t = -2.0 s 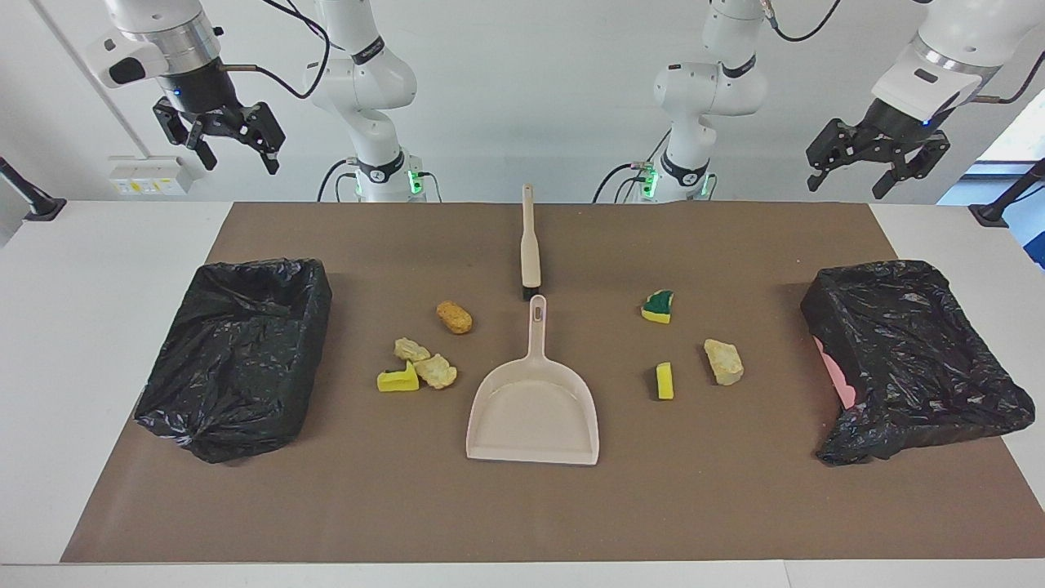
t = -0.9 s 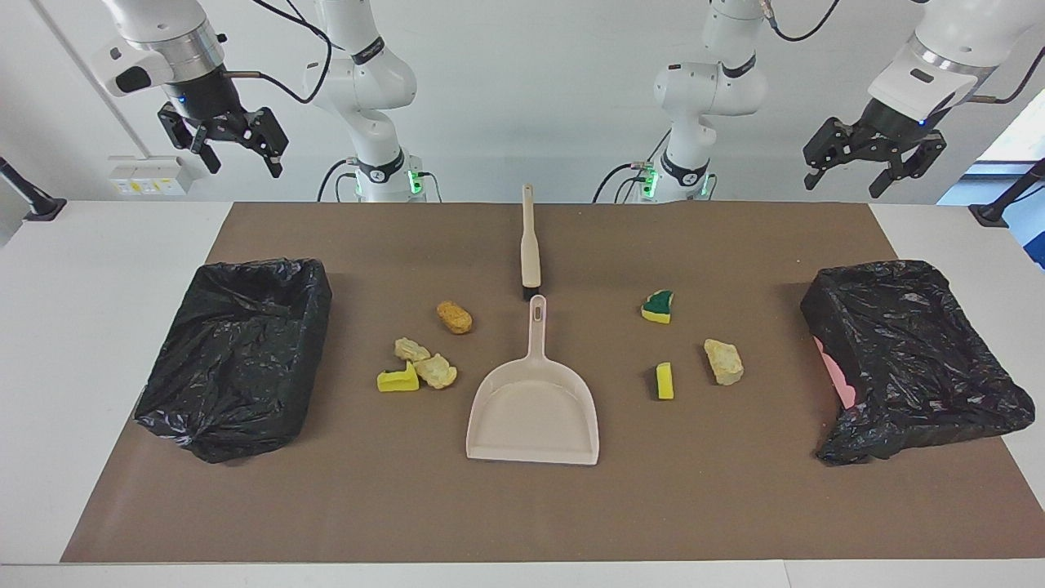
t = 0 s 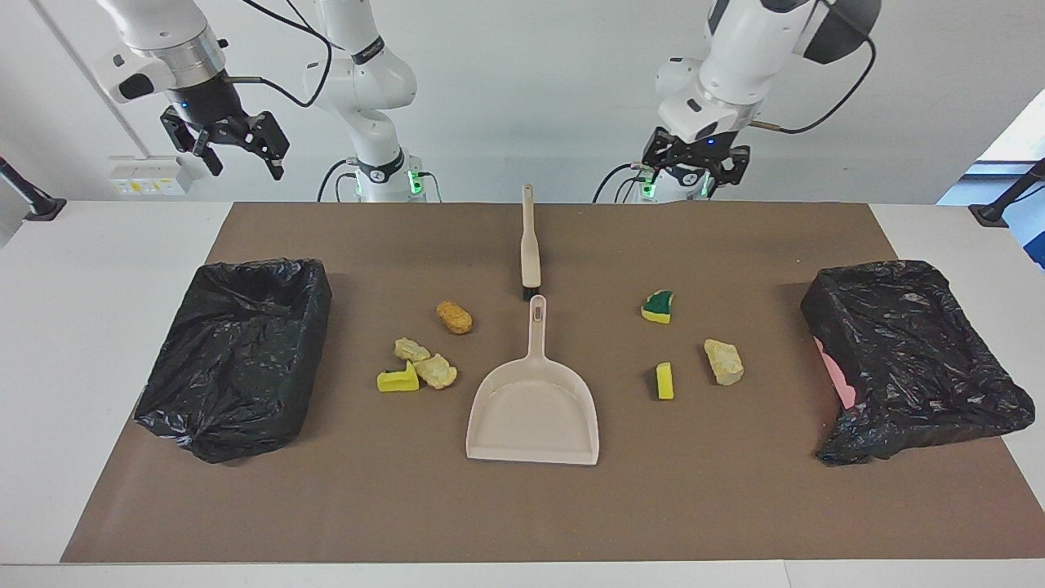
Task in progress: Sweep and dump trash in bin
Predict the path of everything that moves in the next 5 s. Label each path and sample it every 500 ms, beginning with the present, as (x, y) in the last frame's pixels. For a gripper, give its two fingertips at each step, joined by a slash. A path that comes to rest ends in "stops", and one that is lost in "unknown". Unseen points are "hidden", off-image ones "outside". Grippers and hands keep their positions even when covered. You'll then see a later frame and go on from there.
beige hand brush: (529, 247) (529, 247) (529, 247) (529, 247) (529, 247) (528, 250) (552, 247) (637, 278) (727, 305) (760, 330) (761, 340)
robot's left gripper: (659, 182)/(711, 193) (575, 190)/(622, 198) (518, 203)/(559, 207) (509, 213)/(547, 217) (507, 210)/(544, 214) (519, 214)/(533, 214) (540, 205)/(551, 204) (606, 236)/(617, 233) (698, 265)/(710, 262) (736, 290)/(747, 288) (751, 299)/(763, 301)
robot's right gripper: (220, 172)/(277, 176) (223, 170)/(279, 174) (225, 170)/(280, 174) (236, 174)/(291, 177) (282, 187)/(338, 186) (309, 259)/(363, 259) (309, 263)/(363, 263) (329, 283)/(381, 285) (443, 303)/(492, 310) (504, 313)/(549, 317) (514, 327)/(556, 328)

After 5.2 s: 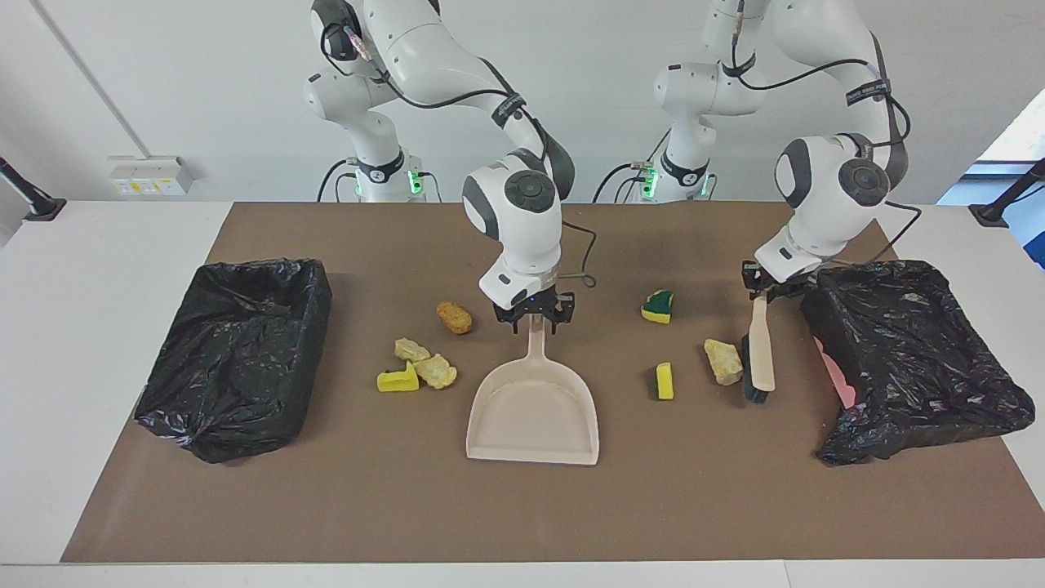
beige hand brush: (759, 341) (724, 321) (701, 308) (722, 340) (721, 383) (675, 361) (618, 320) (621, 301) (666, 281) (684, 269) (646, 267)
pale pink dustpan: (532, 400) (541, 401) (556, 386) (548, 330) (537, 318) stops
green and yellow sponge: (656, 305) (656, 305) (656, 304) (656, 304) (656, 304) (657, 303) (658, 299) (656, 297) (656, 297) (654, 297) (630, 294)
rectangular yellow sponge piece: (665, 381) (665, 381) (665, 381) (665, 381) (663, 379) (647, 364) (590, 321) (557, 309) stops
large pale yellow foam chunk: (723, 361) (685, 342) (648, 325) (648, 327) (648, 327) (644, 320) (623, 292) (614, 286) (614, 286) (613, 286) (601, 284)
robot's left gripper: (754, 298)/(766, 301) (737, 279)/(749, 285) (712, 262)/(723, 267) (738, 291)/(751, 296) (741, 347)/(753, 353) (702, 320)/(713, 327) (626, 272)/(636, 278) (611, 254)/(623, 256) (641, 231)/(653, 228) (656, 233)/(666, 228) (612, 230)/(622, 226)
robot's right gripper: (517, 331)/(552, 331) (525, 335)/(544, 335) (513, 331)/(526, 324) (478, 301)/(484, 289) stops

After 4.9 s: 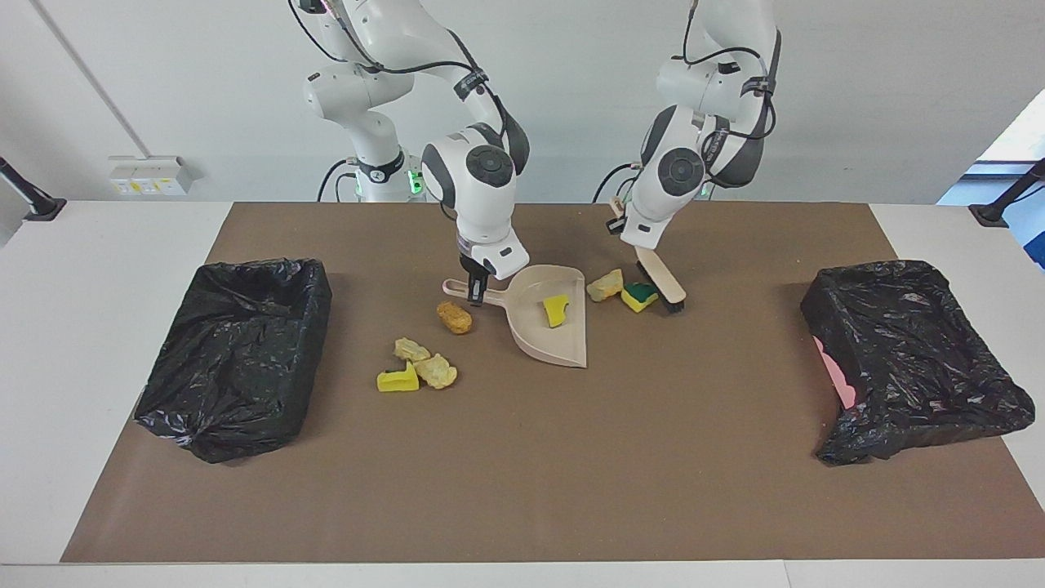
beige hand brush: (653, 266) (607, 273) (585, 284) (605, 267) (591, 245) (555, 226) stops
pale pink dustpan: (539, 312) (538, 312) (537, 312) (530, 314) (478, 315) (354, 277) (220, 286) (184, 283) (166, 296) (169, 293) (266, 312)
green and yellow sponge: (638, 296) (584, 293) (555, 311) (550, 312) (501, 314) (377, 275) (244, 285) (235, 294) (282, 305) stops
rectangular yellow sponge piece: (555, 309) (553, 314) (547, 330) (539, 331) (486, 333) (355, 298) (218, 306) (212, 310) (252, 305) (255, 305) hidden
large pale yellow foam chunk: (606, 286) (569, 278) (547, 294) (545, 293) (497, 292) (385, 255) (257, 263) (245, 272) (286, 292) (286, 292) hidden
robot's left gripper: (621, 230)/(631, 226) (569, 238)/(579, 235) (555, 251)/(565, 249) (587, 225)/(598, 223) (570, 204)/(581, 202) (540, 188)/(550, 187) (536, 193)/(546, 192) (536, 195)/(548, 194) (533, 210)/(571, 208) (591, 234)/(638, 236) (704, 227)/(759, 231)
robot's right gripper: (476, 305)/(478, 294) (475, 306)/(477, 294) (474, 306)/(476, 294) (471, 307)/(473, 295) (414, 301)/(418, 288) (266, 249)/(275, 236) (128, 243)/(141, 232) (88, 239)/(99, 227) (73, 247)/(87, 236) (73, 221)/(93, 212) (222, 248)/(241, 240)

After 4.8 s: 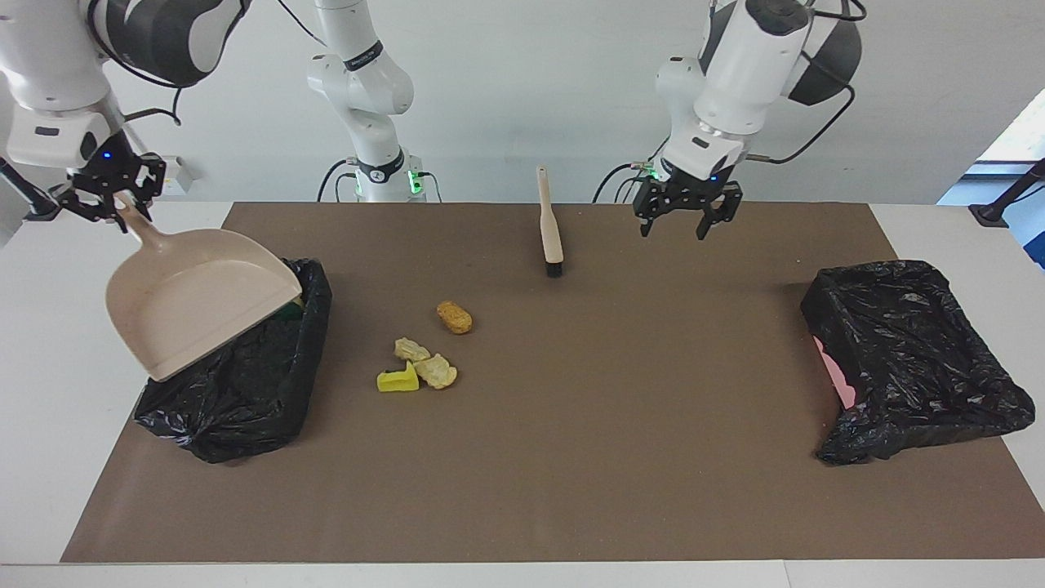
beige hand brush: (550, 229) (550, 229) (550, 229) hidden hidden (550, 229) (550, 229) (550, 229) (549, 229) (510, 223) (427, 245)
pale pink dustpan: (193, 292) (369, 340) (519, 377) (557, 382) stops
robot's left gripper: (655, 233)/(707, 236) (767, 217)/(825, 224) (806, 198)/(868, 207) (806, 195)/(868, 204) (804, 192)/(865, 202) (805, 193)/(866, 201) (804, 192)/(865, 199) (784, 195)/(845, 204) (693, 229)/(749, 241) (636, 245)/(687, 261) (573, 285)/(620, 300)
robot's right gripper: (135, 231)/(155, 222) (362, 277)/(379, 272) (517, 305)/(532, 305) (559, 317)/(574, 318) (514, 300)/(554, 305) (521, 212)/(566, 212) (528, 183)/(567, 181) (525, 187)/(559, 185) (538, 191)/(548, 190) (514, 180)/(525, 180) (414, 187)/(426, 187)

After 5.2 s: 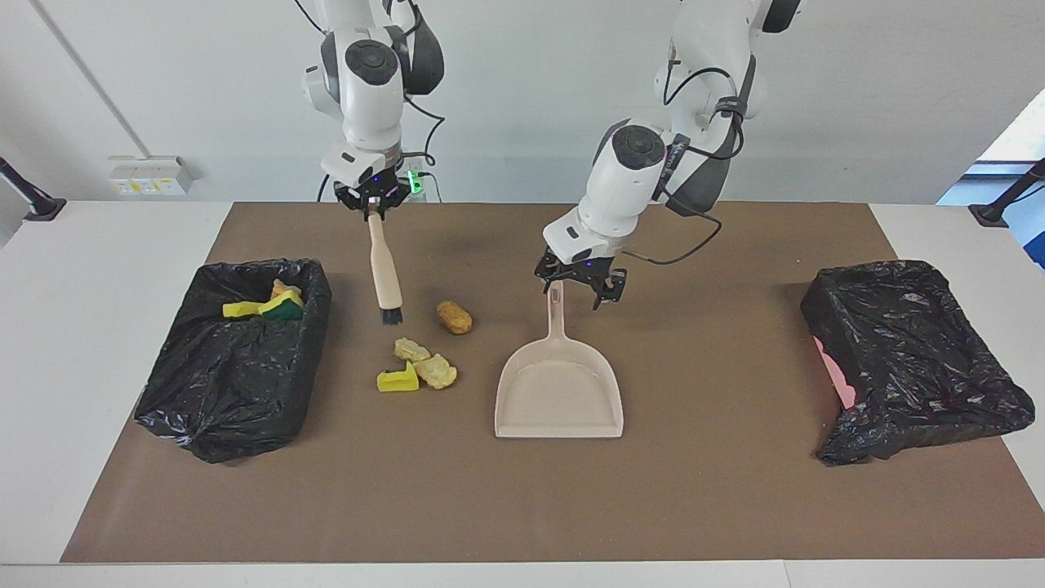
beige hand brush: (384, 266) (358, 343) (373, 351) (403, 331) (380, 314) (400, 305) (457, 324) (503, 307) (489, 288) (446, 275) (484, 281)
pale pink dustpan: (558, 381) (558, 381) (558, 381) (560, 384) (573, 378) (583, 353) (575, 331) (572, 321) (572, 318) stops
orange-brown lump: (454, 317) (454, 317) (454, 317) (457, 315) (459, 314) (463, 311) (475, 305) (487, 302) (487, 302) (487, 302) (513, 295)
small pale yellow foam chunk: (411, 350) (411, 350) (411, 350) (443, 336) (447, 333) (458, 332) (489, 330) (537, 326) (553, 322) stops
lumpy pale yellow foam chunk: (436, 371) (436, 371) (436, 371) (465, 364) (467, 364) (477, 366) (504, 371) (538, 365) (546, 357) (538, 352) (537, 348)
notched yellow sponge piece: (398, 379) (398, 379) (403, 377) (443, 353) (446, 351) (458, 352) (491, 353) (540, 345) (545, 334) (528, 323) (533, 320)
robot's left gripper: (548, 292)/(593, 307) (544, 313)/(584, 323) (546, 320)/(580, 328) (558, 328)/(572, 332) (599, 325)/(613, 332) (631, 312)/(640, 323) (621, 295)/(628, 307) stops
robot's right gripper: (368, 219)/(381, 218) (334, 295)/(347, 293) (354, 304)/(367, 301) (403, 279)/(415, 277) (363, 253)/(375, 253) (386, 254)/(398, 252) (436, 282)/(447, 279) (503, 261)/(514, 258) (453, 209)/(464, 206) (429, 218)/(441, 217) (471, 233)/(482, 231)

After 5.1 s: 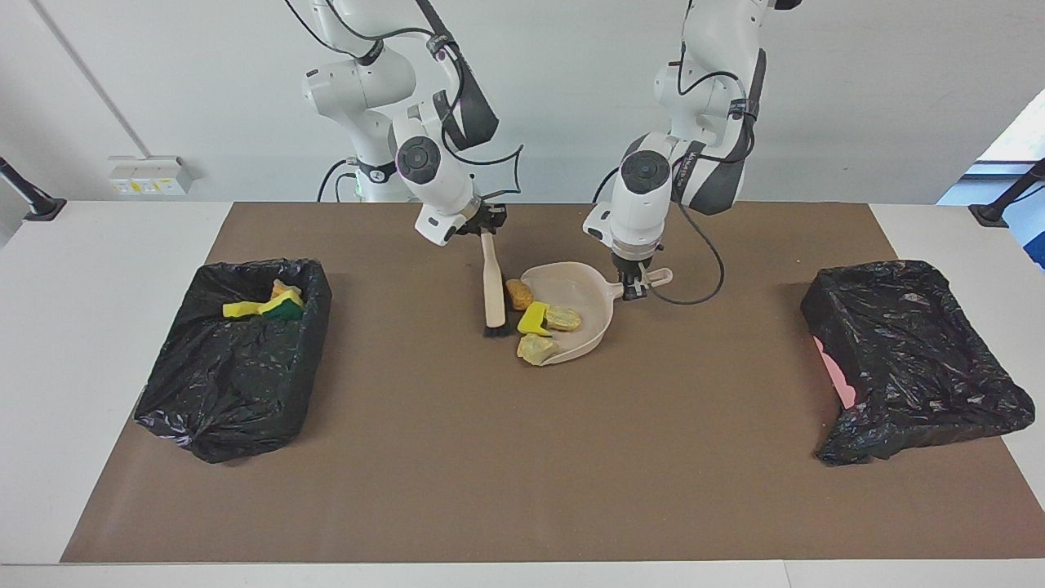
beige hand brush: (493, 283) (530, 275) (483, 290) (502, 330) (514, 306) (501, 284) (503, 256) (513, 246) stops
pale pink dustpan: (573, 310) (573, 310) (573, 310) (573, 310) (573, 312) (610, 311) (667, 309) (789, 299) (904, 295) (985, 295) (999, 283)
orange-brown lump: (518, 294) (559, 283) (559, 283) (558, 283) (558, 283) (592, 281) (643, 279) (752, 267) (852, 265) (917, 269) (880, 283)
small pale yellow foam chunk: (562, 319) (583, 322) (583, 323) (583, 323) (586, 323) (623, 323) (680, 323) (810, 308) (924, 301) (979, 307) (898, 335)
lumpy pale yellow foam chunk: (537, 348) (537, 348) (537, 348) (542, 348) (551, 331) (588, 329) (643, 327) (775, 315) (884, 309) (935, 318) (869, 341)
notched yellow sponge piece: (534, 320) (566, 312) (555, 320) (555, 320) (564, 308) (601, 306) (656, 304) (780, 291) (885, 284) (943, 287) (888, 307)
robot's left gripper: (623, 287)/(627, 299) (623, 287)/(627, 299) (623, 287)/(627, 299) (623, 287)/(628, 299) (624, 286)/(629, 298) (626, 288)/(631, 299) (716, 288)/(722, 301) (844, 266)/(855, 279) (968, 257)/(984, 269) outside outside
robot's right gripper: (482, 234)/(493, 232) (517, 223)/(528, 220) (453, 239)/(465, 235) (472, 283)/(483, 279) (495, 254)/(506, 251) (481, 235)/(493, 236) (497, 206)/(508, 206) (512, 199)/(523, 199) (507, 206)/(517, 206) (502, 208)/(526, 207) (494, 219)/(535, 219)

